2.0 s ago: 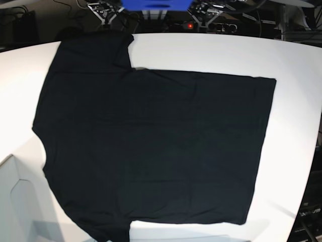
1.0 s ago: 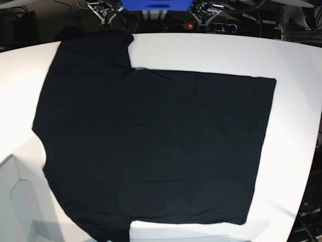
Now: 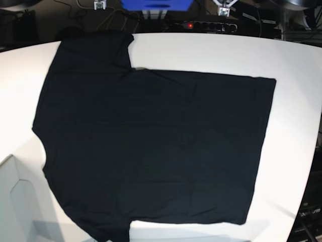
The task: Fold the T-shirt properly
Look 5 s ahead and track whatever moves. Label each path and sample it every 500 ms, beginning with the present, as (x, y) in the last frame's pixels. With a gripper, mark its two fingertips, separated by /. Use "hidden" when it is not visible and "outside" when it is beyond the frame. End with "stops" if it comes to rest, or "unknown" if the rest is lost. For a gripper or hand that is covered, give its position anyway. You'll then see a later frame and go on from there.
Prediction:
robot's left gripper: (219, 2)/(219, 2) (248, 19)/(248, 19) (287, 59)/(270, 63) (281, 81)/(268, 88) (278, 82)/(265, 89) (269, 85)/(268, 85) (269, 77)/(268, 77) (267, 75)/(267, 75) (271, 73)/(270, 73) (272, 78)/(272, 78) (276, 99)/(276, 100)
robot's right gripper: outside (97, 7)/(96, 7) (96, 38)/(83, 40) (96, 48)/(83, 49) (94, 47)/(82, 49) (78, 55)/(63, 55) (68, 64)/(54, 64) (68, 61)/(54, 61) (67, 61)/(65, 61) (58, 75)/(57, 76) (52, 106)/(51, 106)

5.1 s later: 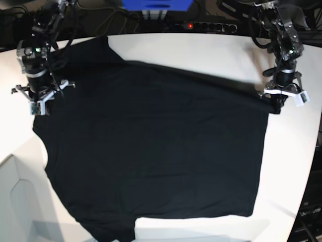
black T-shirt: (144, 139) (144, 138) (144, 138) (144, 138) (144, 138) (144, 138) (144, 138) (145, 146) (149, 158) (151, 164) (151, 167)
robot's left gripper: (278, 106)/(277, 106) (276, 100)/(275, 100) (276, 100)/(275, 101) (276, 100)/(275, 101) (276, 100)/(275, 101) (276, 100)/(275, 101) (276, 100)/(275, 101) (279, 101)/(278, 101) (286, 122)/(286, 122) (277, 137)/(277, 138) (278, 154)/(278, 154)
robot's right gripper: (51, 112)/(50, 113) (42, 85)/(40, 85) (48, 70)/(38, 72) (58, 65)/(48, 67) (65, 61)/(55, 64) (64, 69)/(54, 72) (65, 69)/(55, 71) (51, 90)/(50, 90) (56, 123)/(55, 123) (64, 150)/(63, 150) (65, 160)/(64, 161)

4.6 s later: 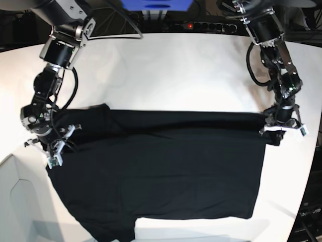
black T-shirt: (151, 165) (151, 167) (151, 169) (151, 170) (151, 170) (151, 170) (148, 163) (144, 162) (142, 170) (137, 157) (137, 128)
robot's left gripper: (277, 142)/(276, 143) (277, 152)/(276, 152) (275, 153)/(275, 153) (278, 149)/(267, 158) (274, 124)/(263, 132) (263, 131)/(262, 131) (263, 122)/(262, 122) (267, 125)/(266, 126) (271, 149)/(270, 150) (272, 126)/(271, 126) (264, 82)/(263, 82)
robot's right gripper: (64, 150)/(63, 151) (68, 163)/(67, 163) (72, 164)/(71, 165) (77, 160)/(66, 163) (71, 145)/(59, 148) (50, 127)/(39, 128) (42, 123)/(40, 123) (30, 132)/(28, 133) (19, 168)/(17, 168) (16, 133)/(14, 134) (21, 84)/(19, 84)

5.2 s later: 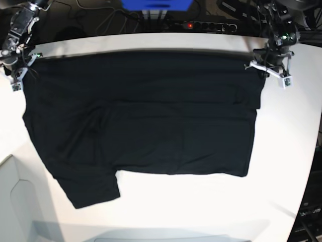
black T-shirt: (137, 118) (138, 110) (138, 107) (138, 107) (138, 107) (138, 107) (138, 107) (138, 101) (138, 92) (138, 83) (138, 77)
robot's left gripper: (265, 76)/(264, 77) (263, 62)/(262, 62) (281, 59)/(263, 66) (292, 123)/(274, 133) (270, 148)/(251, 157) (258, 155)/(240, 162) (248, 159)/(239, 162) (243, 156)/(242, 156) (256, 151)/(255, 152) (271, 123)/(271, 124) (268, 93)/(268, 94)
robot's right gripper: (21, 72)/(19, 73) (23, 63)/(21, 64) (20, 72)/(6, 75) (44, 147)/(31, 148) (58, 167)/(47, 166) (56, 163)/(45, 161) (60, 161)/(53, 161) (53, 160)/(52, 160) (43, 161)/(42, 161) (35, 137)/(33, 137) (34, 105)/(33, 105)

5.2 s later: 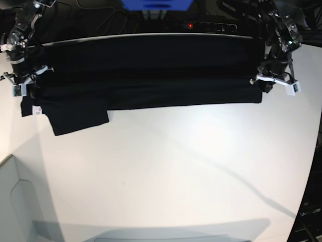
robot's left gripper: (267, 90)/(266, 91) (263, 83)/(262, 84) (258, 84)/(255, 86) (261, 83)/(252, 88) (260, 83)/(252, 88) (260, 83)/(252, 88) (261, 85)/(253, 90) (262, 85)/(253, 89) (273, 85)/(259, 92) (267, 73)/(252, 81) (257, 76)/(247, 81)
robot's right gripper: (36, 98)/(34, 98) (39, 91)/(34, 91) (35, 119)/(21, 120) (61, 129)/(49, 131) (59, 128)/(58, 128) (42, 112)/(41, 112) (28, 79)/(27, 79) (36, 73)/(26, 74) (44, 84)/(30, 84) (58, 82)/(45, 82) (59, 83)/(46, 83)

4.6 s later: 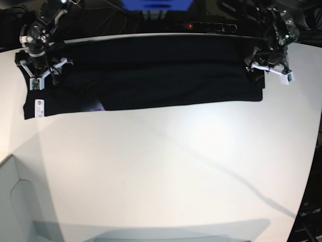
black T-shirt: (141, 73) (143, 77) (144, 82) (130, 83) (115, 84) (110, 85) (107, 85) (105, 86) stops
robot's left gripper: (266, 72)/(252, 80) (253, 77)/(247, 80) (261, 82)/(260, 83) (236, 93)/(234, 94) (170, 106)/(167, 106) (132, 101)/(129, 100) (122, 104)/(120, 103) (110, 105)/(107, 104) (125, 105)/(112, 98) (154, 87)/(141, 82) (115, 83)/(104, 72)
robot's right gripper: (58, 83)/(45, 83) (58, 83)/(46, 83) (60, 89)/(47, 89) (62, 93)/(50, 93) stops

